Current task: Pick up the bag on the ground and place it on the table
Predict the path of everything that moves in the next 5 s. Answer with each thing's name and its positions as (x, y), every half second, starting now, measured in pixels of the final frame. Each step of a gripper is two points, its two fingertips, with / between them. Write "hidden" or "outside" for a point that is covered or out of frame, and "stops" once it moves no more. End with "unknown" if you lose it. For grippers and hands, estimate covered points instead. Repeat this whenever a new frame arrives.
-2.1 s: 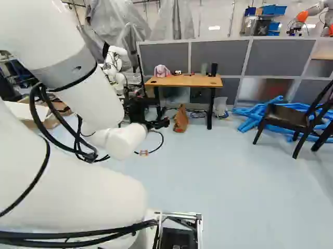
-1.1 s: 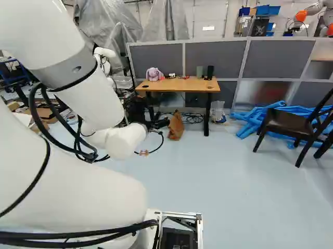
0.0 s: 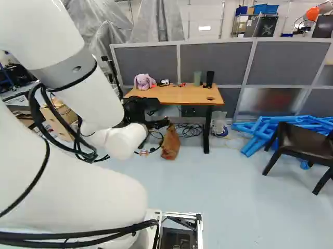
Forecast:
brown paper bag: (170, 143) (168, 152) (166, 158) stops
robot's right gripper: (141, 120)/(165, 120) (141, 120)/(165, 120) (142, 119)/(165, 119) (142, 116)/(164, 115) (140, 115)/(161, 114) (141, 120)/(161, 119) (144, 122)/(163, 121) (146, 123)/(164, 123) (148, 126)/(165, 125) (148, 128)/(165, 128) (149, 131)/(165, 130)

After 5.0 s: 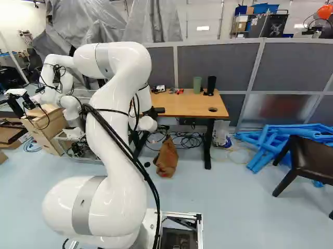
robot's right gripper: (149, 131)/(165, 130) (150, 133)/(165, 132) (150, 135)/(165, 134) (151, 136)/(165, 136) (151, 137)/(165, 137) (152, 139)/(165, 138) (153, 140)/(166, 139) (154, 142)/(167, 142) (156, 146)/(168, 147) (157, 149)/(169, 150) (160, 149)/(167, 150)

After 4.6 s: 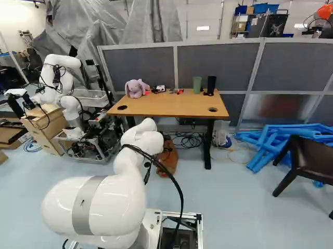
brown paper bag: (166, 158) (166, 158) (165, 158) (163, 158) (161, 161) (160, 164) (159, 167) (158, 168) (158, 166) (158, 164) (158, 162)
robot's right gripper: (157, 149)/(169, 150) (161, 149)/(166, 150) (163, 150)/(164, 150) (162, 149)/(163, 149) (161, 151)/(162, 151) (160, 154)/(161, 154) (160, 157)/(160, 157) (159, 158)/(160, 158) (159, 157)/(160, 157) (159, 154)/(159, 154) (158, 152)/(159, 152)

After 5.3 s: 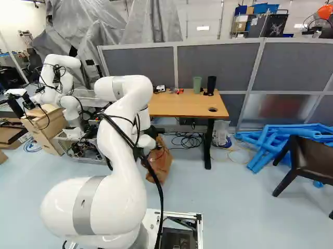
brown paper bag: (158, 160) (157, 159) (156, 158) (155, 156) (154, 153) (153, 149) (153, 146) (152, 143) (151, 143) (149, 144) (149, 141)
robot's right gripper: (158, 150)/(159, 150) (157, 148)/(158, 148) (156, 147)/(157, 147) (155, 145)/(156, 145) (154, 142)/(155, 142) (154, 138)/(155, 138) (153, 134)/(154, 134) (153, 130)/(154, 130) (152, 132)/(153, 132) (151, 134)/(152, 134) (151, 129)/(152, 129)

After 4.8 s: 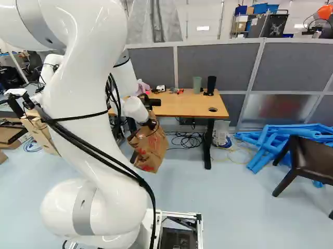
brown paper bag: (149, 143) (149, 138) (149, 134) (148, 131) (147, 132) (144, 134) (143, 130) (143, 125) (142, 121) (141, 118) (139, 114)
robot's right gripper: (151, 131)/(152, 131) (152, 126)/(153, 126) (151, 122)/(152, 122) (151, 118)/(152, 118) (149, 119)/(150, 119) (148, 121)/(148, 121) (147, 116)/(148, 116) (146, 111)/(147, 111) (145, 107)/(146, 107) (144, 103)/(145, 103) (143, 100)/(144, 100)

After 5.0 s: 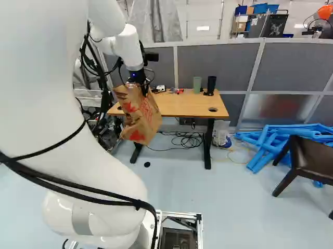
brown paper bag: (139, 114) (137, 109) (136, 106) (137, 106) (136, 106) (136, 106) (136, 105) (136, 105) (137, 104) (138, 104) (140, 106)
robot's right gripper: (143, 100)/(144, 100) (141, 97)/(142, 98) (140, 95)/(141, 95) (140, 95)/(141, 95) (140, 95)/(141, 95) (140, 95)/(141, 95) (140, 95)/(141, 95) (141, 94)/(142, 94) (141, 94)/(142, 94) (142, 92)/(144, 92) (144, 95)/(145, 95)

